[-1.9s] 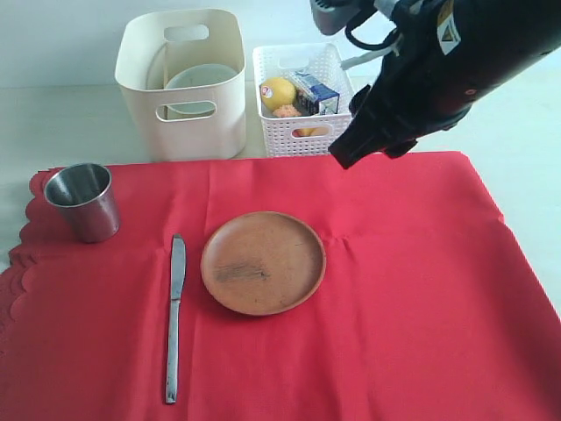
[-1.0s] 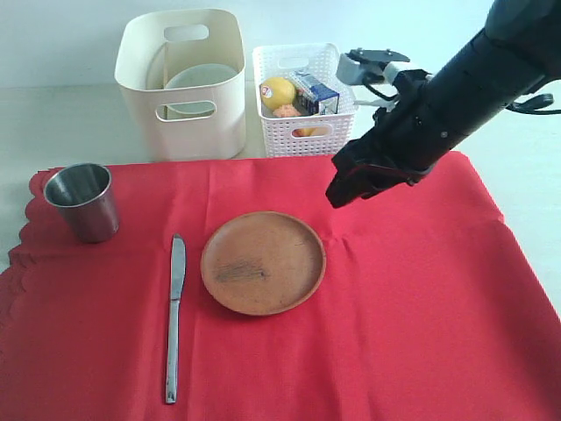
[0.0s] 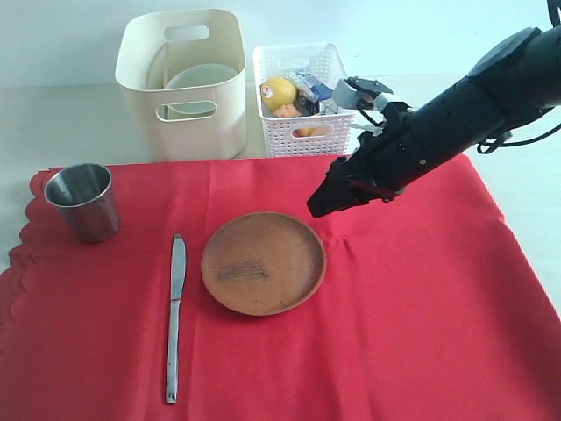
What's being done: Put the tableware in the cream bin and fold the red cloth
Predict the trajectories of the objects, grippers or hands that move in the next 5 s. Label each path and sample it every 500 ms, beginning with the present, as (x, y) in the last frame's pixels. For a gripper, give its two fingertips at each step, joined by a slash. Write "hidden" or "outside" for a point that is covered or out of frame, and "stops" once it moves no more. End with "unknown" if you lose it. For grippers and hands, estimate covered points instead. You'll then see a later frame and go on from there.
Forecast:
brown wooden plate: (263, 263) (263, 263) (263, 263) (254, 267) (247, 270) (246, 275) (249, 273) (255, 251) (209, 130) (204, 109) (199, 88)
robot's right gripper: (309, 211)/(332, 206) (302, 228)/(326, 224) (301, 229)/(325, 225) (300, 245)/(323, 242) (280, 261)/(303, 255) (287, 256)/(299, 254) (293, 236)/(298, 235) (287, 204)/(291, 203) (253, 83)/(258, 83) outside outside

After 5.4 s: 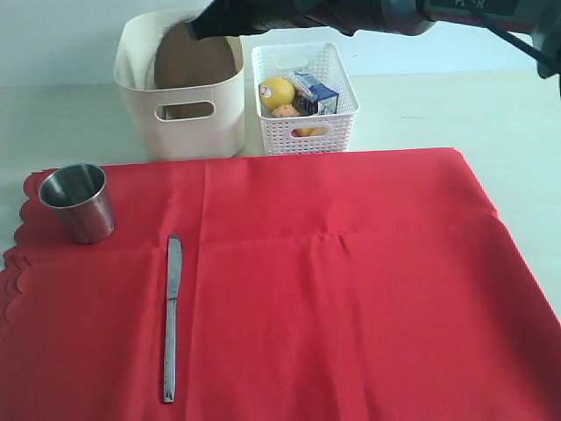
brown wooden plate: (195, 72) (187, 111) stops
steel table knife: (172, 317) (172, 317) (172, 317) (172, 317) (172, 317) (172, 317) (172, 317) (172, 317) (172, 316) (171, 306) (194, 244)
robot's right gripper: (215, 10)/(228, 4) outside outside (250, 40)/(275, 32) (260, 121)/(284, 111) (164, 315)/(189, 289) (162, 364)/(200, 331) (158, 347)/(196, 320) (152, 354)/(187, 327) (188, 329)/(197, 320) (219, 271)/(227, 261)

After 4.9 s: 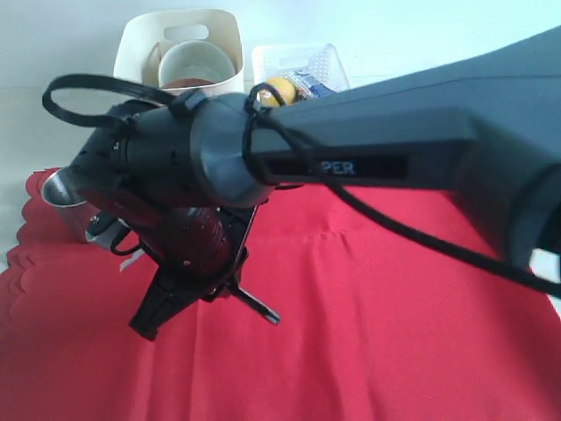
steel table knife: (201, 272) (168, 132) (151, 53) (144, 34) (143, 54) (147, 72) (166, 82) (181, 89) stops
robot's right gripper: (221, 291)/(229, 282) (177, 142)/(187, 132) outside (140, 28)/(149, 22) (149, 50)/(157, 45) (148, 71)/(173, 54) (155, 20)/(189, 7) (138, 52)/(178, 46) (115, 135)/(151, 130) (71, 159)/(108, 145) (85, 151)/(120, 136)

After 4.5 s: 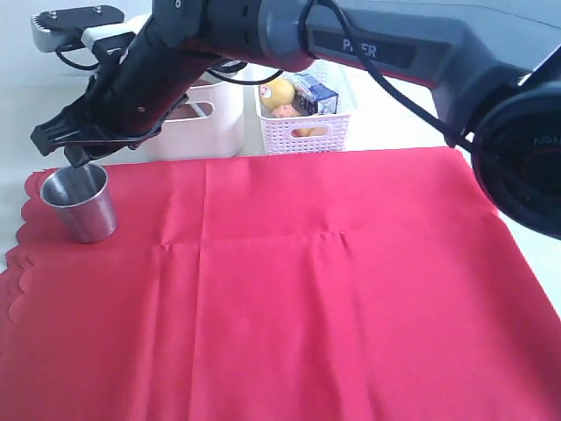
steel cup: (79, 203) (79, 203) (81, 202) (87, 202) (91, 201) (90, 152) (113, 32) (167, 36) (193, 48) (201, 68) (209, 87)
robot's right gripper: (71, 159)/(108, 145) (85, 151)/(120, 136) (92, 165)/(126, 151) (90, 175)/(124, 163) (110, 186)/(119, 182) (104, 140)/(108, 138) outside outside (195, 32)/(199, 30) (184, 47)/(209, 33) (198, 26)/(230, 13)

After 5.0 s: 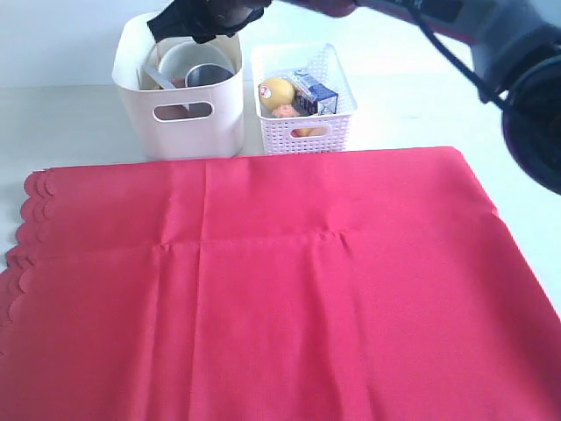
robot's right gripper: (198, 26)/(230, 13) (228, 24)/(263, 5) (304, 50)/(340, 24) (438, 82)/(481, 48) outside outside outside outside (543, 179)/outside (545, 188)/outside (546, 195)/outside

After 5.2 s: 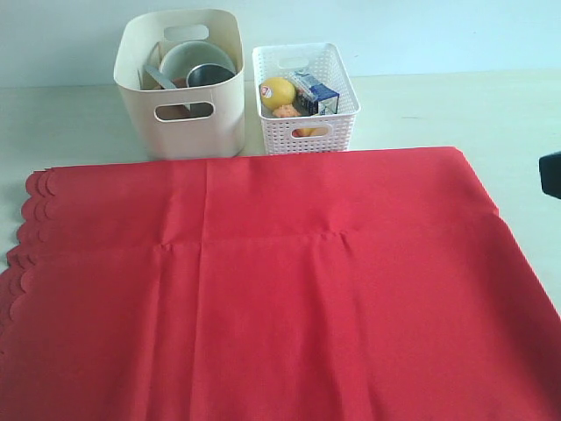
red cloth: (273, 295) (273, 295) (273, 295) (273, 295) (273, 294) (273, 293) (272, 292) (272, 292) (273, 291) (259, 285) (216, 284)
robot's left gripper: outside (9, 206)/(9, 206) (38, 249)/(38, 249) (25, 268)/(26, 268) (31, 269)/(31, 269) (12, 273)/(38, 265) (7, 279)/(58, 262) (46, 277)/(89, 256) (96, 258)/(99, 256) (86, 225)/(88, 224) (69, 179)/(71, 178)
robot's right gripper: (541, 179)/outside (453, 210)/(485, 192) (436, 223)/(437, 223) (457, 237)/(458, 237) (448, 233)/(448, 233) (436, 238)/(436, 238) (433, 238)/(433, 238) (433, 238)/(433, 238) (433, 238)/(433, 238) (411, 234)/(411, 234) (356, 245)/(357, 245)

